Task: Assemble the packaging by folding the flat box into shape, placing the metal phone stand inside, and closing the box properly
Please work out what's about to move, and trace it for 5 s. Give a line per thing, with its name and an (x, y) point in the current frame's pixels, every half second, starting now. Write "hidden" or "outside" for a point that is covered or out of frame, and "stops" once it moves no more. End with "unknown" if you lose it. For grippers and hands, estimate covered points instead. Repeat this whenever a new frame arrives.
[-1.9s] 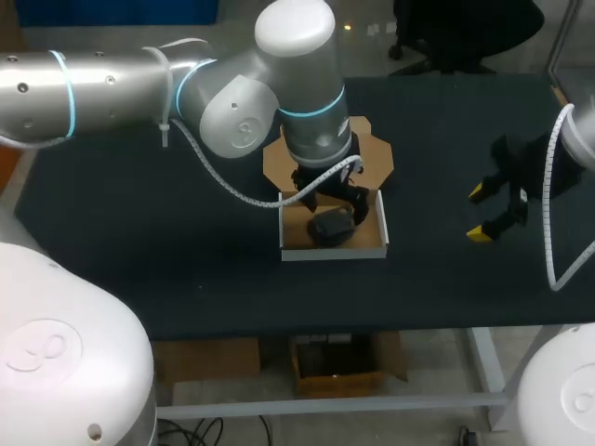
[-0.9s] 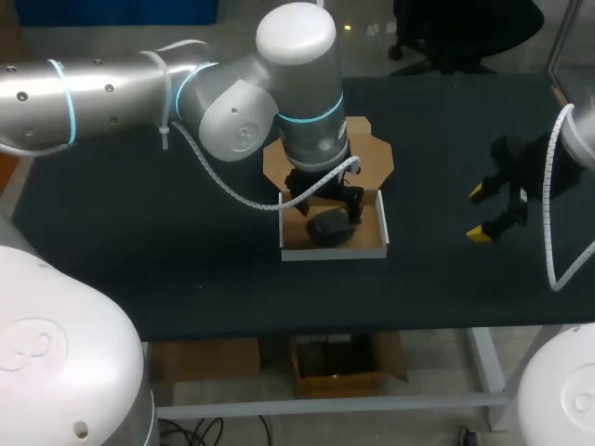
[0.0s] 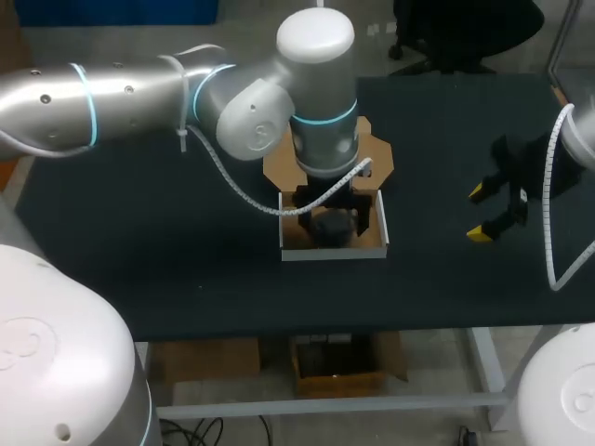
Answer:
white cardboard box: (330, 190) (330, 190) (332, 196) (333, 203) (332, 211) stops
dark metal phone stand: (332, 227) (332, 227) (333, 235) (333, 242) (334, 250) stops
robot's left gripper: (333, 225) (344, 239) (345, 252) (347, 262) (348, 270) (347, 270) (337, 244) (303, 211) (261, 192) (239, 181) (240, 177)

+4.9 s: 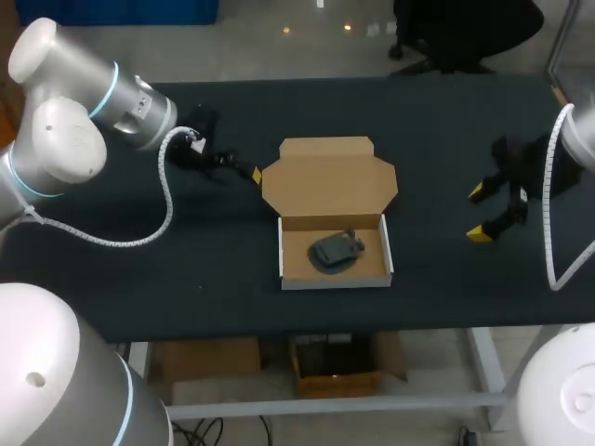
robot's left gripper: (239, 176) (252, 178) (268, 180) (281, 183) (284, 184) (285, 184) stops
robot's right gripper: (477, 213) (477, 213) (477, 213) (477, 213) (477, 213) (477, 213) (477, 213) (477, 213) (472, 198) (466, 184) (459, 170)

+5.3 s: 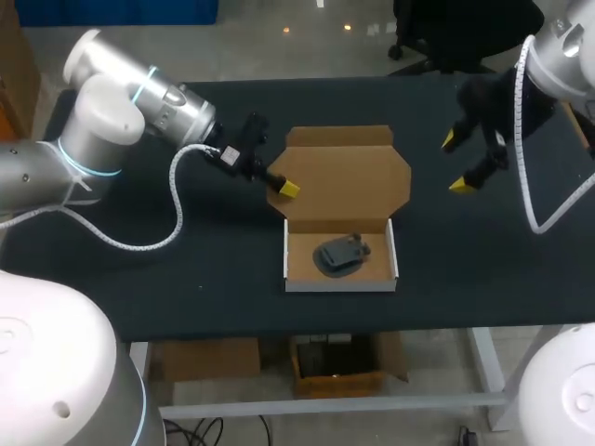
white cardboard box: (339, 208) (339, 210) (342, 214) (342, 217) (344, 220) (344, 221) (344, 221) (344, 221) (344, 222) (344, 224) (344, 228)
robot's right gripper: (454, 163) (451, 158) (449, 155) (445, 150) (441, 146) (421, 122) (393, 106) (365, 113) (351, 127) (348, 138) (346, 148)

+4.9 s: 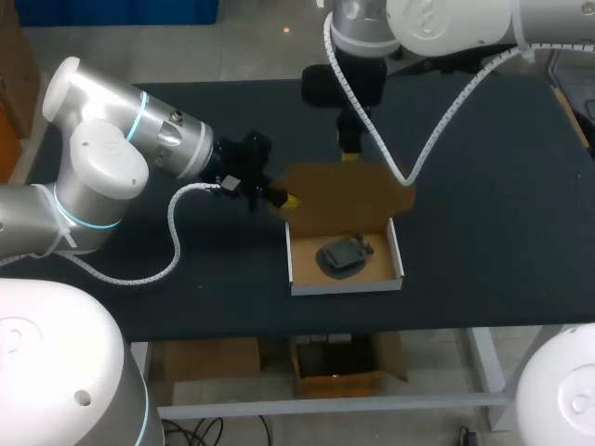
robot's right gripper: (346, 147) (345, 157) (347, 163) (346, 166) (344, 168) (341, 167) (352, 147) (371, 121) (374, 124) (377, 128) (388, 137)

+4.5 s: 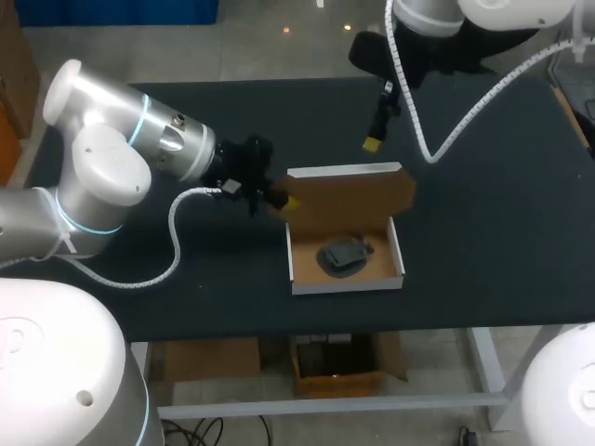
white cardboard box: (344, 230) (345, 237) (346, 244) (347, 249) (348, 253) stops
robot's left gripper: (293, 199) (294, 205) (295, 215) (295, 219) (296, 223) (297, 228) (297, 233) (298, 242) stops
robot's right gripper: (377, 128) (388, 137) (403, 156) (403, 157) (400, 176) (413, 190) (410, 203) (409, 209) (408, 217) (409, 224) (415, 230)

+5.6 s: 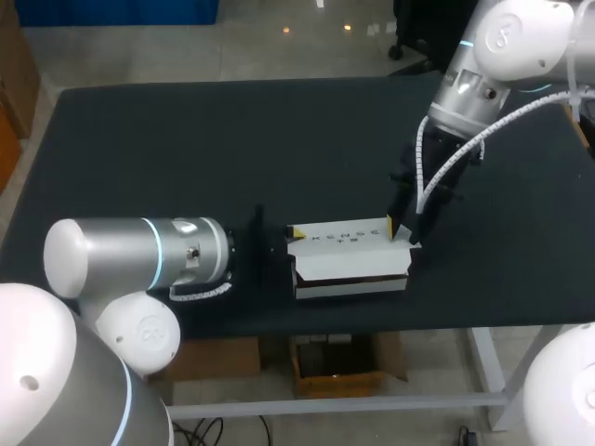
robot's left gripper: (298, 243) (292, 244) (266, 253) (254, 235) (245, 227) (274, 215) (278, 204) (287, 202) (287, 205) (292, 210) (293, 224)

